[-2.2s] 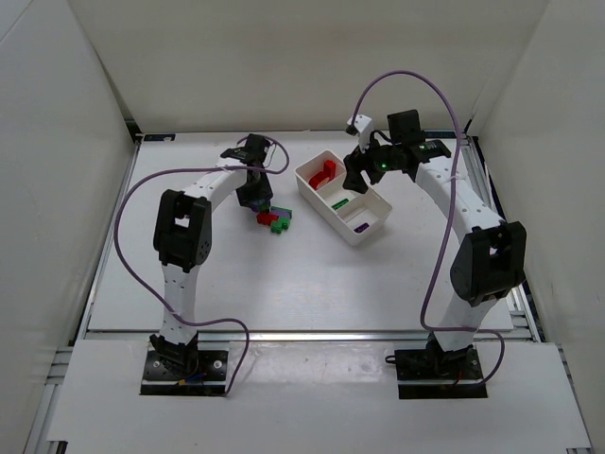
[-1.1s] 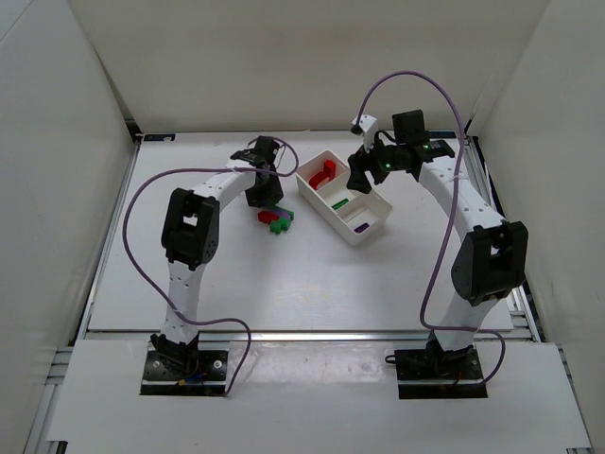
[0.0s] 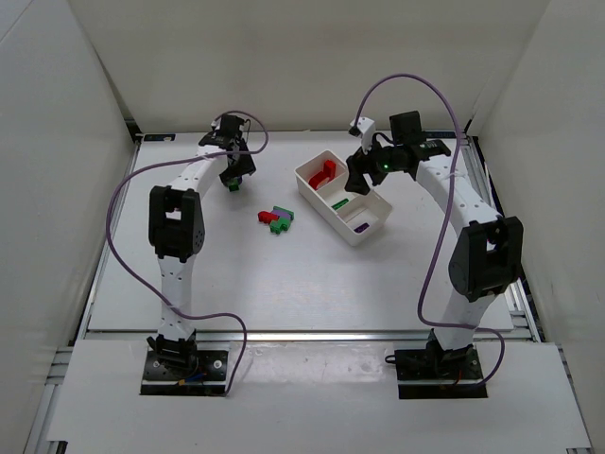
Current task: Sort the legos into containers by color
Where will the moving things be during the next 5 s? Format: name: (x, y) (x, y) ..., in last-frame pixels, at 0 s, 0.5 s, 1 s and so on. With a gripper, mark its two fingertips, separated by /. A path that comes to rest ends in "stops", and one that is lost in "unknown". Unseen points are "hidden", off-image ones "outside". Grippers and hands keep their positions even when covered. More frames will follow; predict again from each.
red lego brick: hidden hidden hidden hidden hidden hidden (264, 163) (275, 162) (281, 165) stops
green square lego brick: hidden hidden hidden hidden hidden hidden (267, 167) (270, 169) (276, 171) stops
purple rounded lego with blue print: (233, 180) (233, 180) (233, 180) hidden hidden (239, 178) (254, 176) (262, 176) (268, 178) stops
robot's left gripper: (232, 180)/(248, 174) (228, 179)/(248, 172) (221, 187)/(240, 180) (223, 188)/(236, 184) (227, 182)/(238, 181) (232, 186)/(242, 186) (241, 165)/(248, 170) (254, 187)/(259, 195) (258, 182)/(264, 191) stops
robot's right gripper: (346, 188)/(359, 173) (345, 188)/(358, 172) (345, 186)/(358, 171) (344, 187)/(358, 172) (344, 187)/(358, 172) (343, 187)/(355, 173) (336, 153)/(349, 150) (309, 141)/(319, 147) (289, 160)/(297, 165) (286, 157)/(293, 162) (294, 156)/(299, 161)

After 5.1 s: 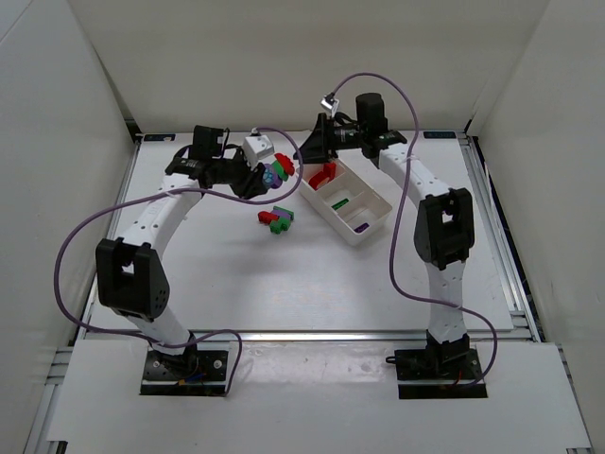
red lego brick: (285, 164) (285, 165) (285, 164) (287, 161) (296, 157) (305, 153) (315, 150) (326, 160) (322, 169) (319, 177) (319, 179)
green square lego brick: (279, 170) (280, 171) (279, 171) (281, 168) (281, 174) (280, 180) (278, 185) (266, 176) stops
purple rounded lego with blue print: (271, 177) (272, 179) (272, 178) (274, 174) (274, 181) (274, 188) (272, 193) (261, 185) stops
robot's left gripper: (262, 182)/(267, 190) (263, 183)/(268, 192) (261, 182)/(267, 190) (264, 180)/(270, 189) (267, 178)/(272, 187) (266, 184)/(272, 193) (260, 197)/(266, 205) (251, 191)/(258, 198) stops
robot's right gripper: (292, 157)/(297, 161) (281, 152)/(286, 155) (292, 149)/(300, 154) (288, 153)/(295, 159) (288, 161)/(292, 163) (291, 160)/(294, 162) (315, 151)/(320, 152) (329, 161)/(337, 162) (318, 163)/(325, 168) (312, 168)/(328, 179) (298, 147)/(315, 152)

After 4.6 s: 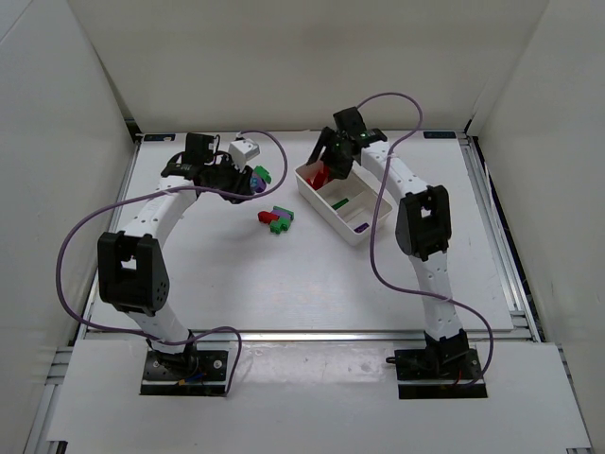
green square lego brick: (262, 175) (269, 175) (276, 175) (279, 174) (280, 173) (281, 171) (281, 168) (293, 160) (318, 158) (350, 156) (380, 157)
purple rounded lego with blue print: (256, 184) (263, 183) (269, 182) (271, 180) (272, 179) (273, 177) (273, 174) (285, 165) (310, 162) (341, 159) (371, 160)
small green lego brick: hidden hidden hidden hidden hidden hidden hidden (266, 199) (266, 191) (293, 182) (321, 182)
robot's left gripper: (246, 189)/(253, 196) (252, 189)/(258, 195) (262, 188)/(268, 195) (263, 186)/(269, 193) (264, 185)/(270, 192) (264, 183)/(270, 191) (264, 178)/(270, 186) (264, 187)/(270, 195) (261, 196)/(267, 202) (290, 180)/(296, 183) (319, 186)/(325, 189)
robot's right gripper: (308, 165)/(327, 176) (302, 142)/(314, 145) (282, 162)/(286, 166) (282, 165)/(285, 170) (287, 161)/(291, 167) (280, 165)/(285, 170) (281, 169)/(283, 172) (285, 169)/(289, 172) (327, 157)/(331, 159) (342, 159)/(346, 161) (382, 160)/(389, 162)

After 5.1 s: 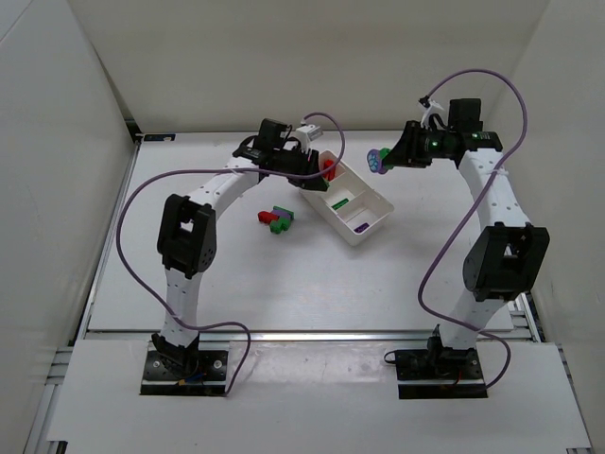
green square lego brick: (386, 158) (392, 170) (389, 178) (386, 176) (386, 178) (387, 175) (383, 171) (370, 161) (337, 167) (322, 164) (317, 167)
purple rounded lego with blue print: (376, 161) (384, 173) (381, 183) (378, 180) (377, 181) (379, 177) (375, 174) (359, 165) (327, 172) (312, 170) (308, 173)
small green lego brick: (325, 184) (317, 173) (307, 170) (320, 173) (328, 181) (331, 190) (334, 205) stops
robot's left gripper: (320, 185)/(326, 188) (316, 174)/(320, 178) (305, 173)/(309, 176) (318, 176)/(322, 180) (326, 183)/(332, 186) (326, 191)/(332, 195) (324, 187)/(341, 194) (318, 176)/(321, 171) (304, 171)/(303, 169) (308, 169)/(308, 171) (308, 171)/(308, 172)
robot's right gripper: (383, 161)/(390, 163) (390, 172)/(398, 171) (388, 183)/(396, 182) (384, 180)/(392, 179) (384, 183)/(392, 182) (384, 178)/(392, 177) (384, 178)/(392, 177) (369, 166)/(374, 166) (337, 172)/(338, 173) (323, 169)/(324, 169) (318, 170)/(319, 171)

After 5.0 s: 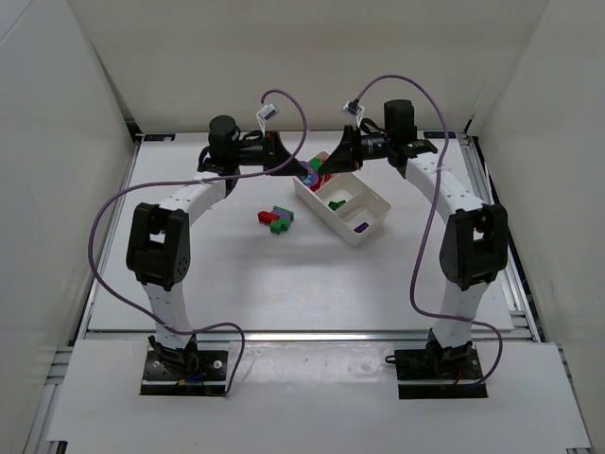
green square lego brick: (317, 167) (382, 145) (399, 154) (407, 163) (414, 170) (384, 156) (360, 155) (344, 159) (338, 170) (344, 188) (342, 195)
purple rounded lego with blue print: (307, 173) (310, 195) (332, 201) (349, 208) (364, 214) stops
robot's left gripper: (308, 171)/(308, 172) (310, 194)/(312, 194) (350, 204)/(356, 208) (356, 207)/(369, 215) (350, 192)/(367, 201) (313, 146)/(333, 154) (270, 159)/(294, 164) (240, 158)/(265, 157) (239, 161)/(264, 160) (240, 163)/(264, 162) (241, 171)/(264, 170)
robot's right gripper: (318, 170)/(320, 170) (381, 148)/(383, 149) (407, 168)/(413, 169) (413, 174)/(419, 175) (411, 172)/(417, 174) (382, 158)/(388, 158) (359, 158)/(365, 157) (345, 165)/(351, 162) (339, 175)/(346, 172) (346, 193)/(353, 190) (336, 194)/(353, 185)

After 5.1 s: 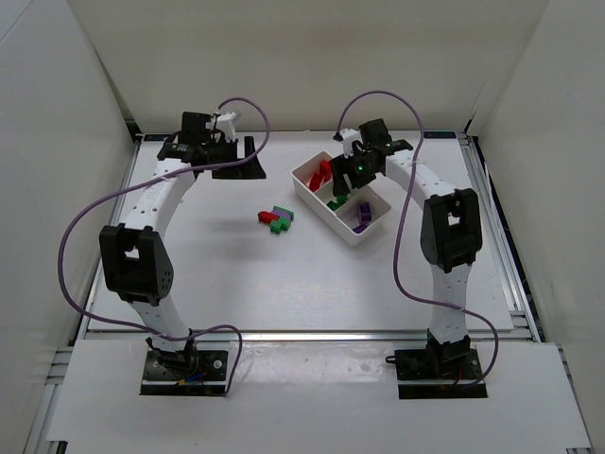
red, green and lilac lego cluster: (277, 219) (277, 219) (277, 219) (277, 219) (277, 219) (278, 220) (274, 200) (268, 164) (270, 159) stops
robot's left gripper: (241, 176)/(265, 176) (252, 216)/(260, 220) (250, 213)/(258, 229) (257, 209)/(261, 228) (269, 209)/(270, 227) (271, 221)/(271, 227) (262, 197)/(267, 203) (256, 174)/(265, 176) (263, 172)/(272, 172) (271, 174)/(279, 173) (273, 172)/(281, 172)
robot's right gripper: (335, 194)/(352, 185) (343, 174)/(360, 163) (360, 180)/(377, 171) (362, 182)/(379, 173) (363, 182)/(381, 173) (363, 185)/(380, 176) (348, 177)/(363, 176) (301, 166)/(316, 169) (291, 161)/(306, 167) (277, 158)/(290, 164) (278, 160)/(285, 164)

